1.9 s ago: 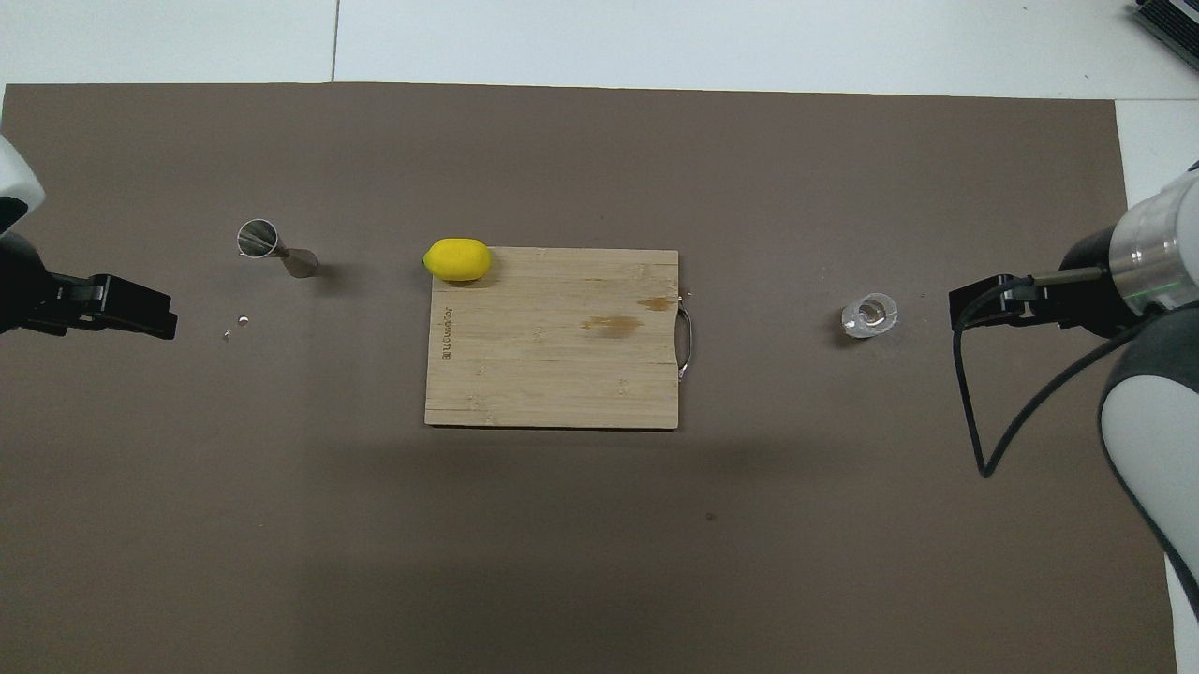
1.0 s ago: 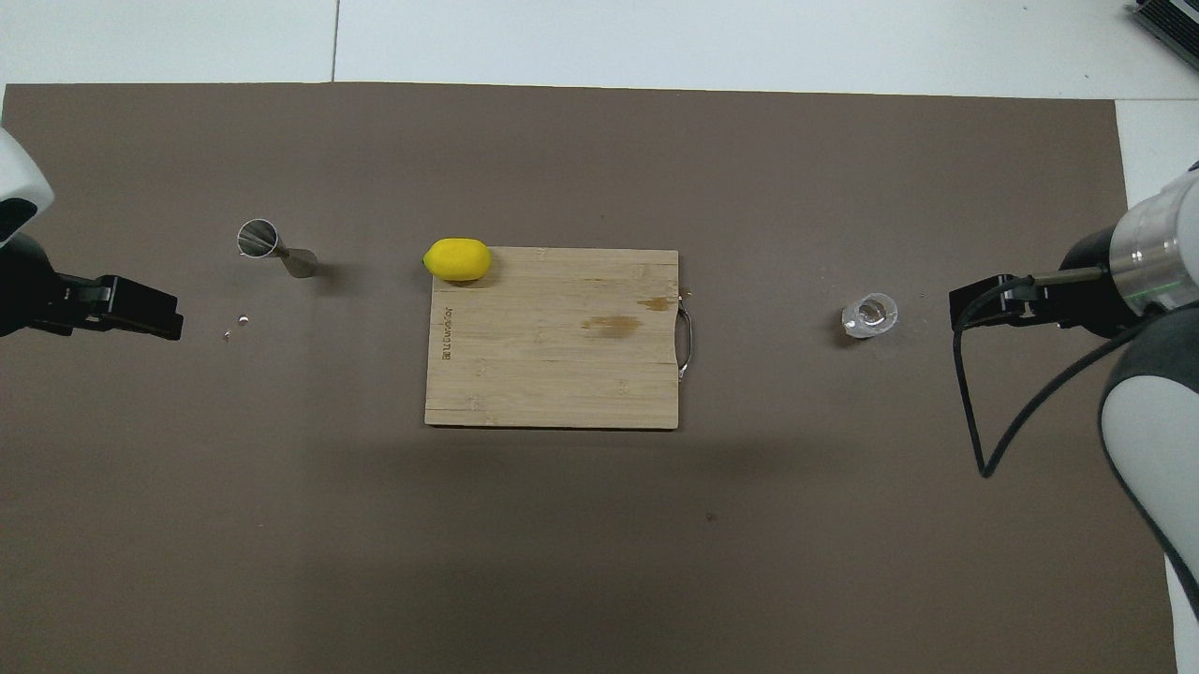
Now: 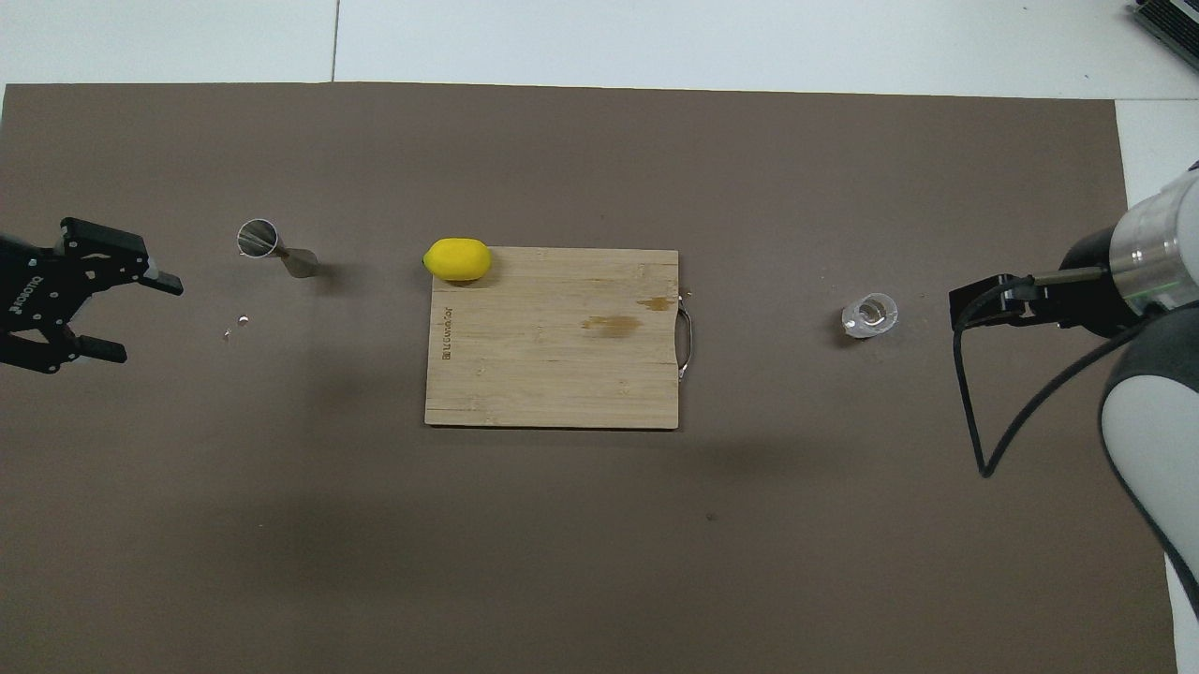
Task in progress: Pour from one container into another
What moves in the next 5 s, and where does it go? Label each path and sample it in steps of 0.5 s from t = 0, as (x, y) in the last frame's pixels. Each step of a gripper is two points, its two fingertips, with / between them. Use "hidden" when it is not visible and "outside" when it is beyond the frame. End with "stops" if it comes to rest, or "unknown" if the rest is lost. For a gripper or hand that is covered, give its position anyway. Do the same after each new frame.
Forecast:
metal jigger: (277, 249) (277, 249) (277, 249) (277, 249) (277, 249) (277, 249) (291, 242) (309, 234) (392, 218) (523, 225) (611, 261)
robot's left gripper: (173, 285)/(120, 348) (195, 224)/(202, 307) (202, 205)/(229, 271) (213, 207)/(243, 265) (233, 208)/(263, 265) (247, 212)/(275, 261) (256, 219)/(276, 254) (270, 214)/(285, 246) (380, 191)/(390, 228) (534, 189)/(550, 225) (622, 244)/(640, 279)

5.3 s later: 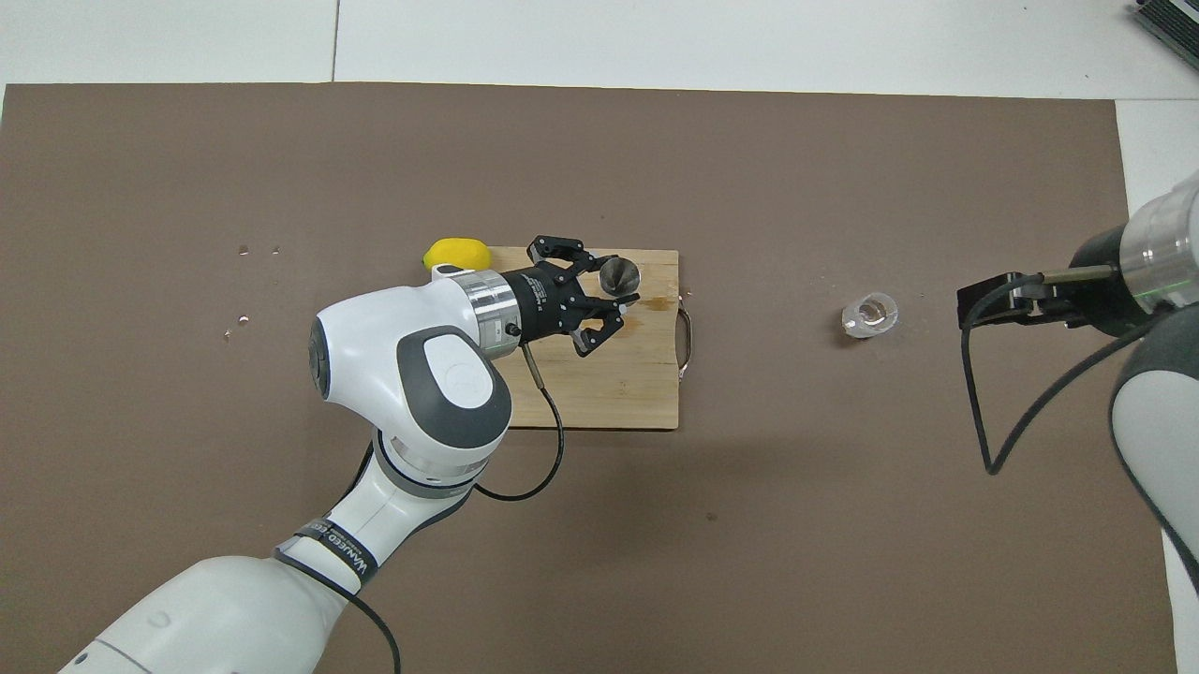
robot's left gripper: (614, 256)/(632, 290) (608, 259)/(626, 291) (591, 241)/(626, 302) (548, 214)/(578, 288) (400, 208)/(411, 290) (255, 187)/(242, 271) (236, 233)/(166, 286) (189, 329)/(86, 333) (160, 341)/(51, 342) stops
robot's right gripper: (1067, 315)/(967, 317) (1061, 312)/(964, 314) (1053, 284)/(957, 283) (1044, 278)/(960, 243) (998, 293)/(943, 232) (946, 284)/(921, 214) (928, 302)/(913, 237) (907, 324)/(893, 262) (890, 342)/(878, 279) (885, 347)/(878, 284) (879, 348)/(876, 286)

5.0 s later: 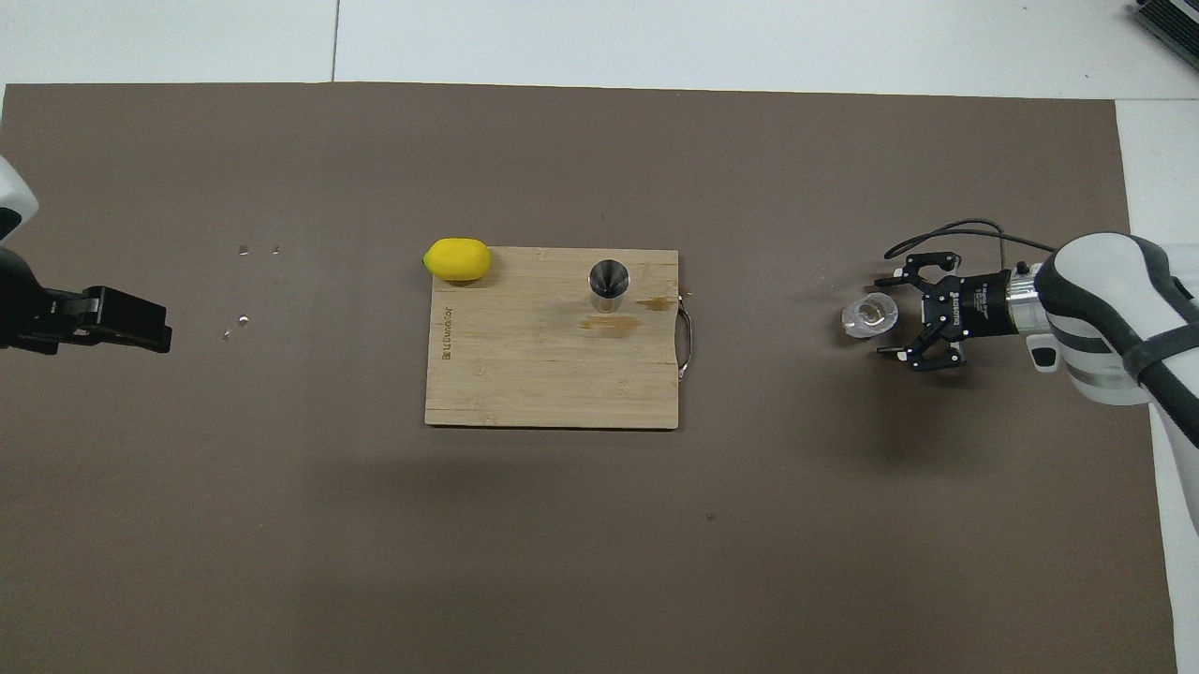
small clear glass: (869, 316) (869, 316) (865, 307) (816, 282) (730, 249) (678, 251) (647, 258) (636, 263) stops
robot's left gripper: (157, 337)/(51, 340) (152, 338)/(45, 340) (139, 339)/(33, 339) (145, 342)/(40, 341) (145, 321)/(40, 320) (150, 292)/(44, 290) (147, 304)/(41, 302) stops
robot's right gripper: (879, 348)/(876, 286) (870, 343)/(868, 287) (861, 328)/(860, 295) (807, 297)/(808, 261) (728, 276)/(731, 238) (684, 275)/(686, 237) (661, 279)/(660, 241) (659, 280)/(653, 241) stops

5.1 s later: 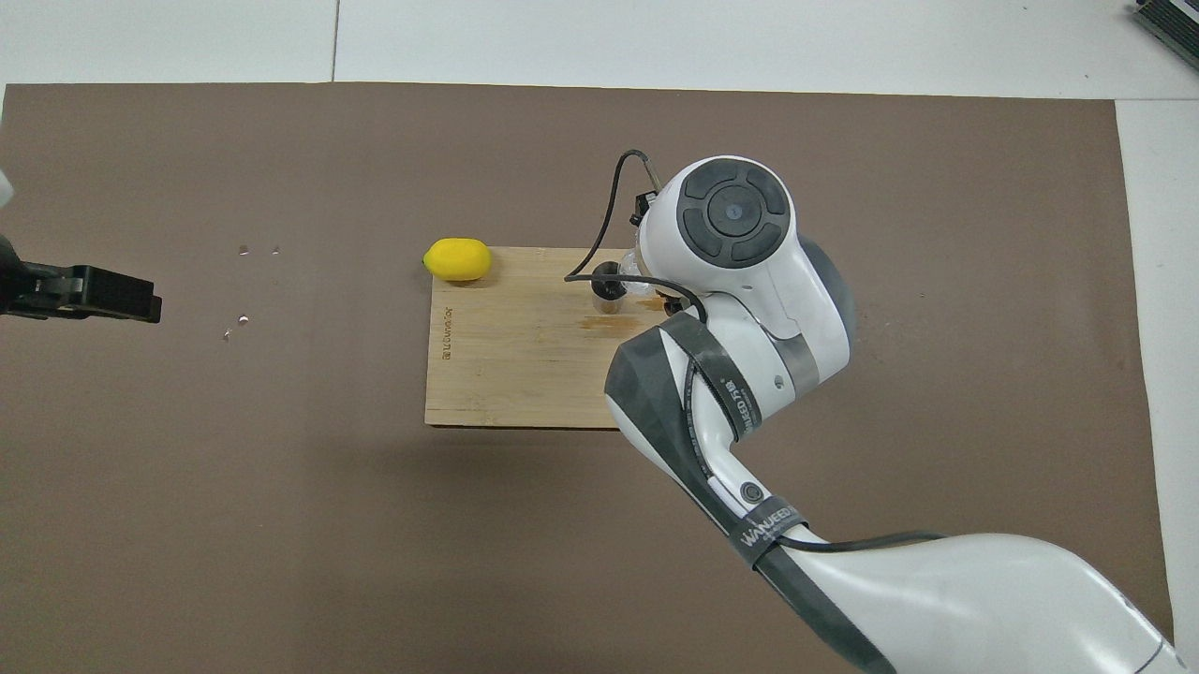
small clear glass: (641, 270) (641, 265) (702, 252) (785, 261) (837, 283) (858, 295) (868, 301) stops
robot's right gripper: (663, 284)/(651, 246) (661, 284)/(653, 245) (699, 270)/(694, 232) (795, 281)/(791, 245) (843, 304)/(836, 270) (852, 316)/(846, 283) (880, 318)/(873, 265) (899, 332)/(856, 278) (923, 325)/(854, 306) (971, 301)/(886, 288) (1055, 294)/(955, 280)

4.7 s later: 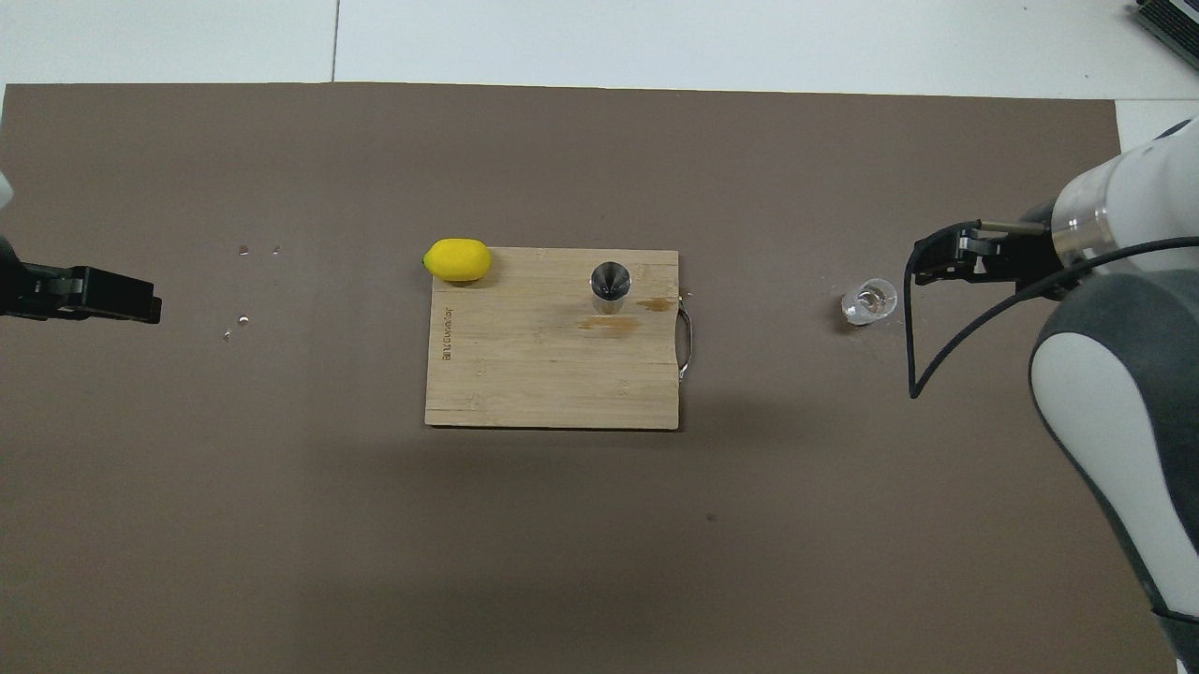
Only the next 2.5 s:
robot's right gripper: (1015, 287)/(922, 273) (1067, 310)/(964, 295) (1069, 331)/(965, 320) (1071, 339)/(969, 326) (1068, 331)/(966, 318) (1062, 326)/(962, 315)

